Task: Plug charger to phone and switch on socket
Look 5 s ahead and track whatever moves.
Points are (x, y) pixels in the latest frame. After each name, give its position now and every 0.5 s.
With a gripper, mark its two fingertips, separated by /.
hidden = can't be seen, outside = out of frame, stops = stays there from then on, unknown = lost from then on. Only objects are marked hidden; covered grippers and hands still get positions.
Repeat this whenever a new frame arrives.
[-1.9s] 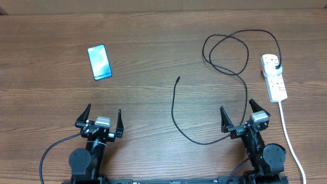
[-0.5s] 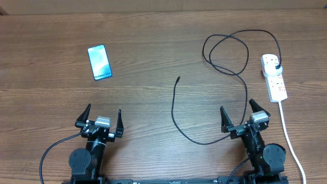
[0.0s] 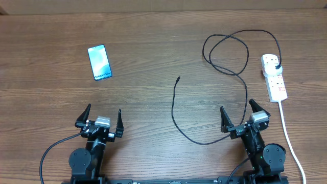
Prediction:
robot's left gripper: (91, 105)/(119, 110) (90, 105)/(119, 110) (88, 106)/(117, 109) (76, 96)/(108, 98) (73, 78)/(106, 80) (80, 76)/(110, 77) (87, 70)/(114, 70) (96, 75)/(122, 75) (96, 62)/(121, 60) (92, 47)/(117, 40) (87, 59)/(109, 49)

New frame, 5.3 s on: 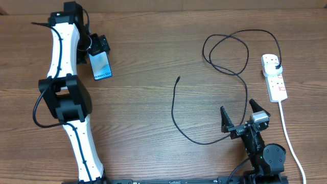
blue-screen Galaxy smartphone: (100, 62) (100, 62) (100, 62) (100, 62) (100, 62) (100, 62) (100, 65) (106, 72) (118, 70) (126, 69) (127, 61)
robot's left gripper: (88, 62)/(109, 53) (90, 63)/(111, 56) (89, 61)/(111, 56) (91, 64)/(112, 59) (90, 65)/(111, 60) (93, 65)/(109, 62) (93, 70)/(109, 67) (100, 75)/(115, 71) (113, 72)/(129, 69) (119, 73)/(135, 70) (121, 64)/(137, 61)

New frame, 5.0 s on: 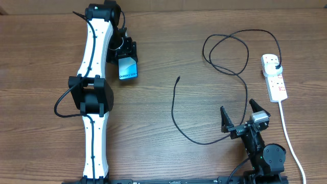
blue-screen Galaxy smartphone: (127, 61) (141, 60) (151, 55) (158, 51) (162, 48) (164, 45) stops
robot's left gripper: (121, 64)/(137, 61) (135, 64)/(149, 57) (147, 60)/(158, 49) (156, 55)/(163, 42) (160, 54)/(165, 37) (162, 51)/(166, 32) (162, 51)/(166, 32) (162, 51)/(166, 32) (162, 51)/(166, 32) (162, 51)/(166, 32) (166, 51)/(170, 32)

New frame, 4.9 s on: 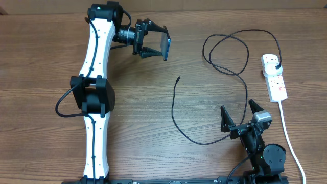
blue-screen Galaxy smartphone: (166, 43) (169, 48) (163, 54) (151, 59) (148, 65) (152, 67) (158, 69) (167, 72) (170, 73) (172, 74) (172, 80)
robot's left gripper: (164, 50)/(167, 31) (168, 53)/(173, 35) (160, 62)/(168, 45) (149, 68)/(159, 53) (144, 72)/(155, 59) (147, 73)/(158, 60) (154, 75)/(165, 62) (164, 78)/(176, 66) (169, 80)/(181, 68) (170, 80)/(182, 68) (174, 76)/(179, 71)
robot's right gripper: (224, 107)/(250, 101) (223, 108)/(246, 104) (224, 101)/(247, 97) (201, 87)/(218, 86) (192, 80)/(204, 80) (187, 74)/(199, 81) (176, 75)/(186, 81) (176, 76)/(185, 83) (179, 77)/(185, 82) (178, 76)/(182, 79) (179, 79)/(179, 79)

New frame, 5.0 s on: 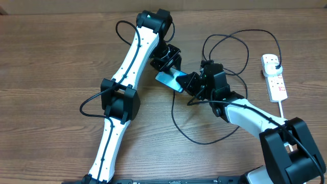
blue-screen Galaxy smartphone: (172, 80) (179, 76) (188, 72) (191, 69) (190, 66) (184, 59) (174, 57) (168, 57) (165, 60) (162, 59) (144, 56)
robot's left gripper: (174, 76)/(179, 71) (172, 69)/(175, 66) (129, 60)/(143, 46) (99, 53)/(125, 43) (129, 77)/(144, 64) (156, 67)/(161, 50) (160, 62)/(164, 46) (160, 60)/(163, 50) (162, 58)/(164, 53) (162, 55)/(163, 55) (144, 50)/(144, 49)
robot's right gripper: (179, 79)/(179, 79) (184, 76)/(184, 76) (198, 71)/(198, 71) (199, 71)/(199, 71) (200, 65)/(200, 65) (196, 55)/(196, 55) (185, 55)/(185, 55) (174, 62)/(174, 62) (171, 64)/(171, 64) (171, 63)/(171, 66) (171, 65)/(173, 75)

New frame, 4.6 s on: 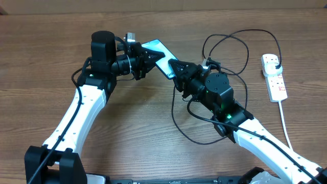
blue-screen Galaxy smartphone: (162, 59) (141, 56) (123, 52) (114, 51) (108, 51) (108, 51) (108, 51) (108, 50) (109, 48) (110, 46) (111, 45)
black charger cable: (234, 75) (234, 75) (234, 75) (234, 75) (234, 75) (234, 75) (233, 75) (229, 75) (225, 75) (220, 75) (219, 74)
robot's left gripper: (162, 55)/(162, 54) (138, 49)/(139, 48) (123, 49)/(123, 49) (107, 47)/(107, 47) (107, 47)/(107, 47) (107, 47)/(107, 47) (107, 47)/(107, 47) (108, 49)/(108, 48) (109, 49)/(109, 49) (110, 45)/(110, 45) (109, 39)/(109, 39)
robot's right gripper: (171, 62)/(171, 67) (171, 68)/(175, 79) (174, 91)/(186, 95) (164, 77)/(174, 79) (172, 83)/(180, 85) (173, 85)/(179, 87) (174, 86)/(174, 86) (162, 72)/(162, 72) (158, 83)/(158, 83) (145, 84)/(145, 84) (139, 81)/(139, 81)

